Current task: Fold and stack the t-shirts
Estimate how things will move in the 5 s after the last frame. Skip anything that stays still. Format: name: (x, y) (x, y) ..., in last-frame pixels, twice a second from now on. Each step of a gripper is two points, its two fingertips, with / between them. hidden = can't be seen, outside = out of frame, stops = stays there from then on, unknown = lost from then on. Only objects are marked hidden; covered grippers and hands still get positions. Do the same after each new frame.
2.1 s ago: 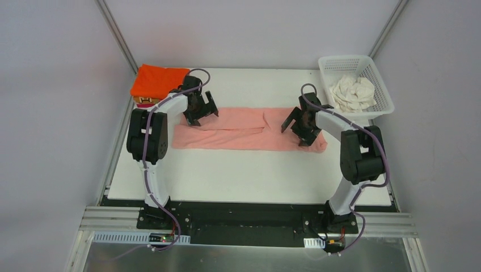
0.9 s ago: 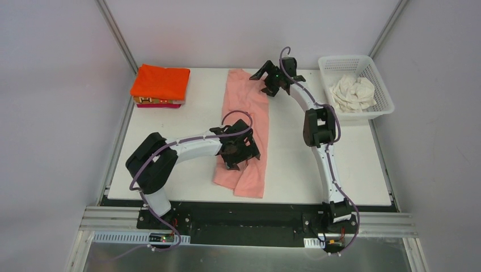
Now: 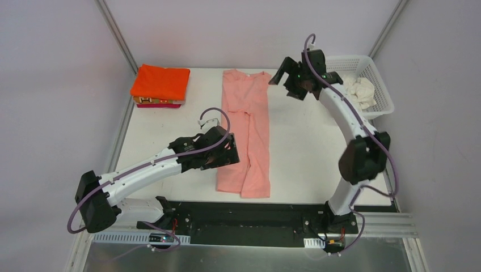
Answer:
pink t-shirt: (245, 134) (245, 134) (245, 134) (245, 134) (245, 134) (245, 128) (244, 123) (244, 118) stops
left gripper: (238, 162)/(222, 165) (228, 178)/(210, 182) (222, 187)/(211, 189) (220, 187)/(218, 189) (220, 187)/(219, 188) (221, 169)/(220, 170) (223, 151)/(221, 153) (222, 130)/(221, 131) (224, 119)/(222, 121) (223, 121)/(222, 122) (230, 118)/(213, 124)
right gripper: (269, 83)/(288, 95) (267, 150)/(286, 161) (264, 179)/(282, 190) (262, 189)/(275, 197) (265, 193)/(268, 195) (264, 172)/(266, 174) (263, 151)/(265, 152) (262, 129)/(263, 131) (262, 119)/(263, 121) (263, 119)/(264, 121) (260, 115)/(268, 122)

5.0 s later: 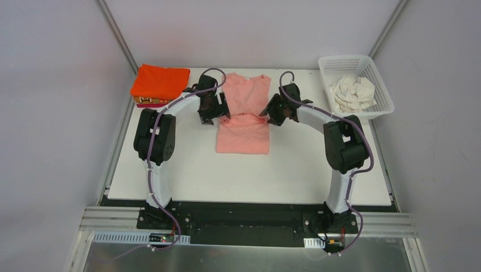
pink t-shirt: (244, 114) (244, 114) (244, 114) (244, 114) (244, 114) (244, 114) (245, 123) (244, 137) (243, 139) (243, 140) (242, 136)
left gripper: (230, 118)/(213, 124) (220, 129)/(200, 136) (219, 148)/(201, 156) (222, 149)/(210, 156) (222, 151)/(220, 153) (222, 151)/(220, 153) (218, 159)/(217, 161) (210, 162)/(209, 165) (206, 151)/(205, 153) (211, 128)/(210, 131) (217, 108)/(216, 110)
right gripper: (260, 115)/(268, 122) (259, 123)/(274, 134) (258, 146)/(275, 158) (258, 149)/(274, 161) (258, 149)/(271, 159) (261, 149)/(269, 154) (263, 161)/(267, 164) (262, 174)/(264, 176) (263, 167)/(265, 169) (267, 144)/(269, 146) (269, 123)/(271, 125)

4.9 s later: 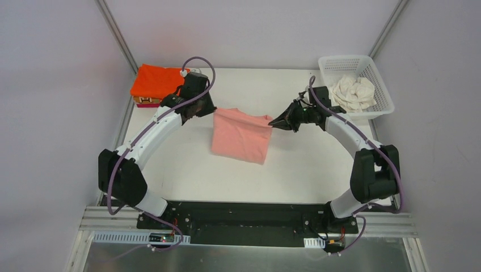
left gripper: (216, 108)/(215, 110) (225, 104)/(223, 107) (225, 102)/(212, 107) (228, 100)/(208, 107) (239, 97)/(220, 104) (243, 103)/(225, 111) (240, 108)/(223, 116) (229, 112)/(210, 120) (228, 125)/(211, 131) (232, 131)/(226, 134) (234, 131)/(231, 133)
right gripper: (268, 123)/(271, 125) (271, 120)/(272, 123) (272, 111)/(277, 121) (267, 105)/(276, 120) (253, 100)/(264, 115) (258, 102)/(267, 119) (257, 103)/(268, 118) (268, 108)/(283, 121) (282, 121)/(298, 133) (293, 131)/(307, 141) (299, 139)/(311, 147)

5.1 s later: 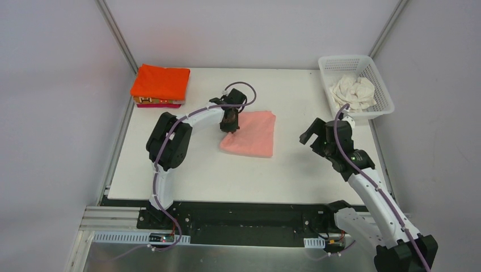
pink t-shirt: (250, 134) (211, 110) (184, 88) (176, 73) (180, 67) (181, 65) (173, 75) (167, 77) (160, 76) (156, 77) (156, 77)
left gripper: (234, 131)/(232, 132) (213, 96)/(210, 97) (180, 68)/(177, 68) (171, 49)/(168, 49) (169, 40)/(166, 40) (167, 37)/(164, 37) (156, 50)/(153, 50) (147, 57)/(144, 57) (141, 58)/(138, 58) (154, 64)/(133, 65) (167, 63)/(134, 60)

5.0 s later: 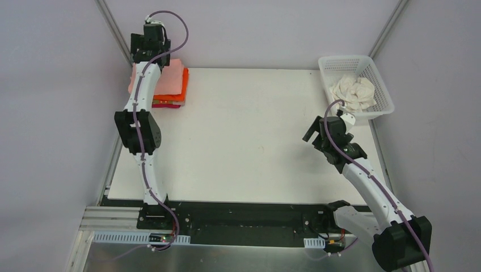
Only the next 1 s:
left gripper: (168, 63)/(134, 60) (199, 106)/(171, 111) (196, 139)/(173, 146)
right gripper: (303, 139)/(315, 147) (304, 138)/(316, 147) (304, 149)/(316, 158)

